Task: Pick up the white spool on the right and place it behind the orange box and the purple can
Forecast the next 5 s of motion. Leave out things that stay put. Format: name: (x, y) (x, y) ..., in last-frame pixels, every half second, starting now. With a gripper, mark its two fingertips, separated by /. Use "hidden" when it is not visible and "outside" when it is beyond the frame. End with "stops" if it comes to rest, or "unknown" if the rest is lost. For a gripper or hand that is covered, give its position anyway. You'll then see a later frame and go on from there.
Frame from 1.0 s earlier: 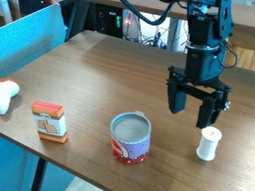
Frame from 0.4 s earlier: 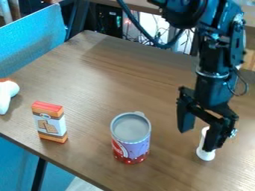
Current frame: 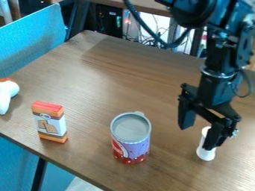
white spool: (208, 144) (208, 144) (208, 144) (208, 139) (208, 132) (208, 125) (192, 116) (150, 104) (109, 93) (75, 86) (71, 92)
black robot gripper: (186, 128)/(209, 149) (190, 127)/(214, 149) (194, 126)/(218, 149) (196, 123)/(219, 144) (196, 119)/(217, 137) (195, 115)/(215, 130) (179, 108)/(197, 121) (138, 98)/(155, 108) (97, 87)/(112, 94) (63, 80)/(77, 85) (59, 86)/(73, 92)

